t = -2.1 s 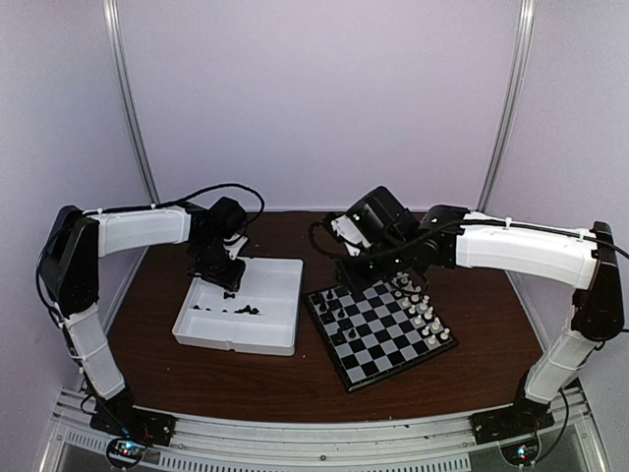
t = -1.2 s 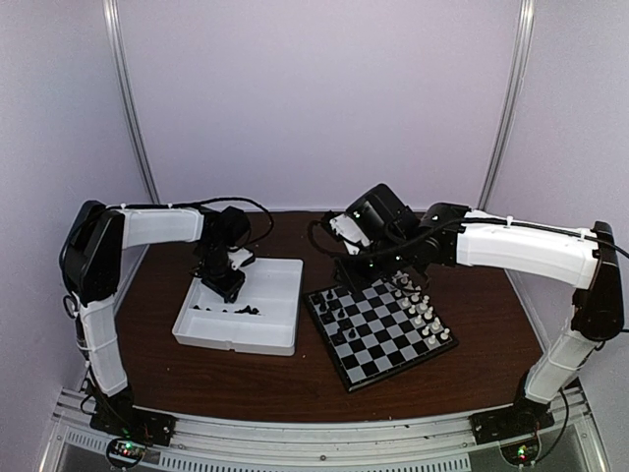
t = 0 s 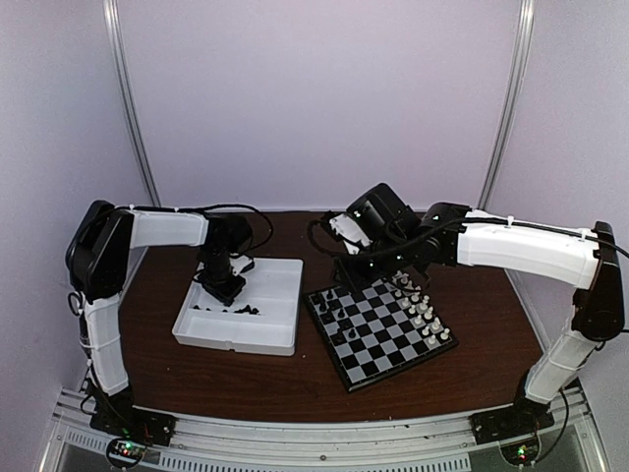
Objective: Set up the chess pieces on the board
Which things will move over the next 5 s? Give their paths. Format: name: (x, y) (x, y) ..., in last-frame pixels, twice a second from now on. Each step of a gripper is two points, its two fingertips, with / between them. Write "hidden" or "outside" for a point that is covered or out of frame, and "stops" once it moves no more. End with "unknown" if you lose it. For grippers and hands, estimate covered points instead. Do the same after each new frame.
black chess piece: hidden hidden (281, 284) (286, 284) (289, 284) (293, 288) (302, 293) (341, 314) hidden hidden hidden
left gripper: (226, 305)/(231, 305) (232, 299)/(237, 297) (278, 290)/(280, 286) (286, 292)/(288, 288) (290, 293)/(291, 288) (291, 296)/(290, 287) (291, 299)/(285, 282) (280, 291)/(284, 283) (251, 297)/(262, 279) (239, 298)/(249, 276) (237, 299)/(247, 276)
right gripper: (355, 296)/(344, 284) (324, 295)/(313, 283) (298, 279)/(296, 273) (294, 281)/(292, 273) (290, 286)/(286, 278) (293, 289)/(289, 284) (301, 295)/(299, 290) (343, 314)/(340, 310) (358, 350)/(354, 346) (361, 370)/(356, 367) (361, 372)/(355, 369)

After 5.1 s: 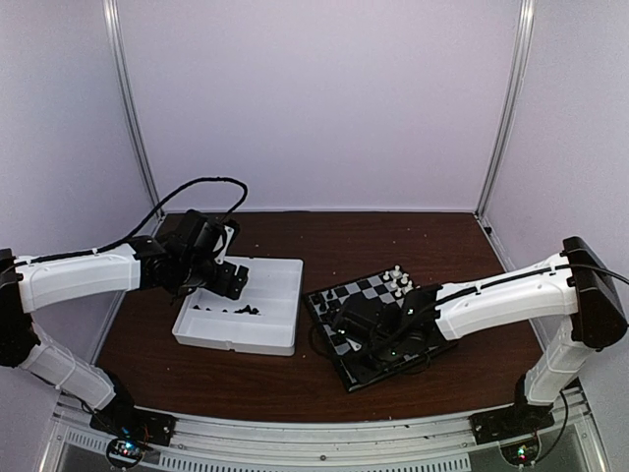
black chess piece: (243, 310) (243, 310) (243, 310) (243, 310) (243, 310) (242, 310) (245, 292) (250, 271) (267, 264) (407, 212) hidden
left gripper: (237, 299)/(247, 276) (239, 306)/(249, 291) (241, 313)/(250, 307) (242, 313)/(252, 309) (243, 314)/(255, 310) (243, 314)/(253, 311) (246, 293)/(252, 290) (249, 268)/(255, 264) (265, 264)/(269, 259) (277, 260)/(279, 253) (269, 251)/(273, 243)
right gripper: (362, 373)/(355, 369) (363, 367)/(353, 361) (363, 361)/(352, 353) (364, 357)/(352, 349) (364, 357)/(352, 349) (364, 357)/(352, 349) (346, 344)/(336, 333) (321, 324)/(312, 309) (304, 309)/(291, 288) (304, 291)/(288, 267) (350, 260)/(335, 236)

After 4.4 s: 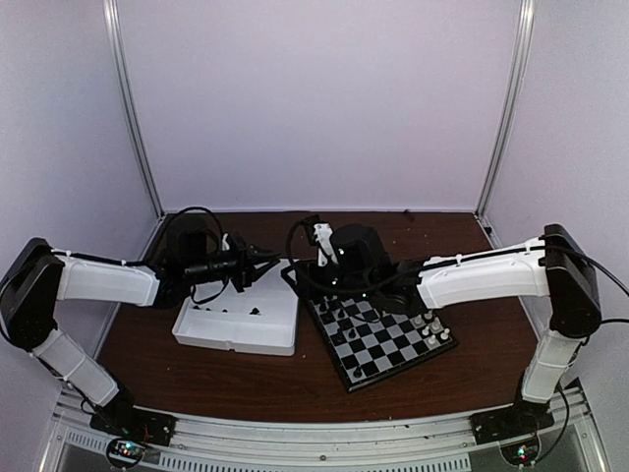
black chess piece: (407, 212) hidden hidden hidden hidden hidden hidden (501, 248) stops
left gripper: (278, 262)/(280, 255) (270, 253)/(274, 245) (262, 247)/(267, 240) (259, 251)/(264, 244) (252, 258)/(257, 251) (217, 297)/(222, 279) (185, 331)/(189, 303) (177, 312)/(180, 288) (179, 306)/(181, 282) (181, 301)/(183, 277) (184, 293)/(190, 267)
right gripper: (298, 295)/(282, 271) (344, 265)/(329, 240) (378, 249)/(364, 227) (379, 254)/(364, 232) (379, 259)/(365, 236) (380, 260)/(365, 238) (386, 259)/(371, 238) (435, 230)/(432, 212) (467, 237)/(463, 224) (499, 247)/(492, 238) (502, 251)/(494, 243)

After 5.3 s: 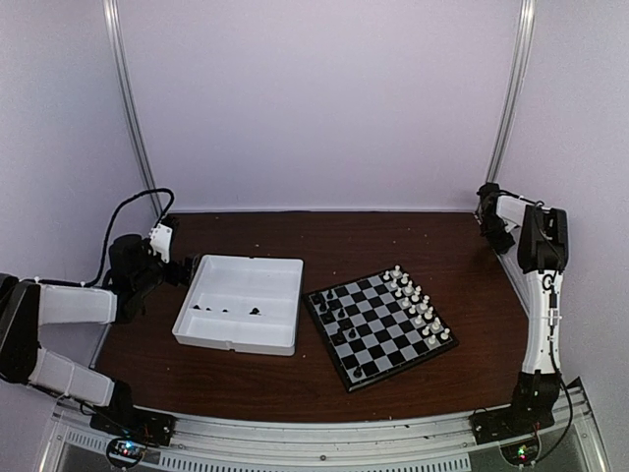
left gripper: (188, 285)/(198, 258) (185, 287)/(193, 261) (175, 297)/(180, 272) (172, 302)/(175, 277) (174, 302)/(177, 278) stops
right gripper: (502, 254)/(494, 246) (501, 250)/(494, 243) (502, 240)/(491, 233) (503, 238)/(491, 230) (504, 241)/(491, 235) (506, 244)/(492, 239) (509, 245)/(496, 242) (506, 249)/(494, 246) stops

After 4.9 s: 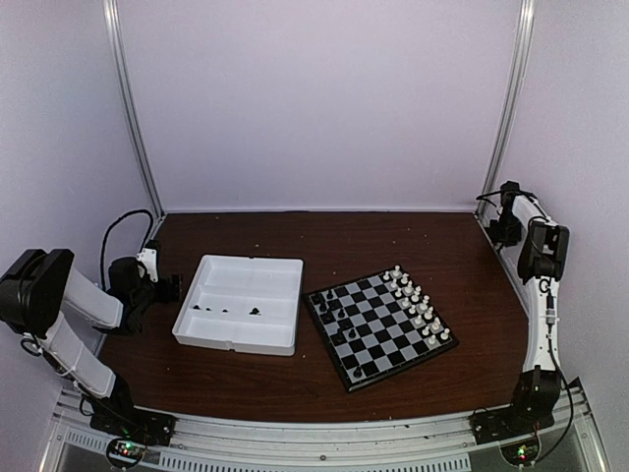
black chess piece: (501, 248) (500, 247) (499, 247) (499, 247) (501, 249) (505, 235) hidden hidden hidden hidden hidden
left gripper: (178, 300)/(181, 275) (178, 300)/(181, 275) (178, 300)/(181, 275) (178, 300)/(181, 275) (178, 300)/(181, 275) (178, 300)/(181, 275) (179, 299)/(182, 273) (180, 297)/(184, 271) (180, 294)/(185, 268) (178, 282)/(183, 257) (178, 284)/(185, 259)
right gripper: (503, 246)/(494, 243) (502, 245)/(495, 243) (501, 245)/(496, 243) (501, 245)/(496, 243) (503, 247)/(498, 245) (508, 232)/(503, 231) (472, 250)/(467, 248) (435, 269)/(430, 267) (399, 289)/(394, 287) (368, 312)/(363, 310) (350, 322)/(346, 320)

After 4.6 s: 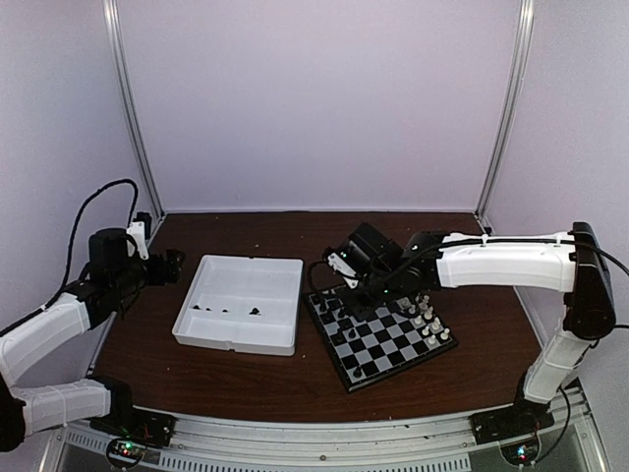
left gripper: (177, 279)/(183, 254) (178, 285)/(186, 262) (180, 291)/(189, 269) (181, 292)/(190, 270) (181, 293)/(190, 271) (178, 296)/(186, 274) (184, 296)/(188, 275) (193, 297)/(191, 276) (198, 294)/(196, 273) (189, 299)/(192, 286) (182, 302)/(186, 291)
right gripper: (360, 319)/(355, 317) (347, 323)/(342, 321) (334, 328)/(329, 325) (335, 329)/(330, 326) (335, 329)/(329, 326) (337, 330)/(328, 325) (335, 322)/(325, 316) (333, 312)/(323, 305) (331, 306)/(321, 299) (337, 301)/(326, 295) (324, 298)/(313, 292)

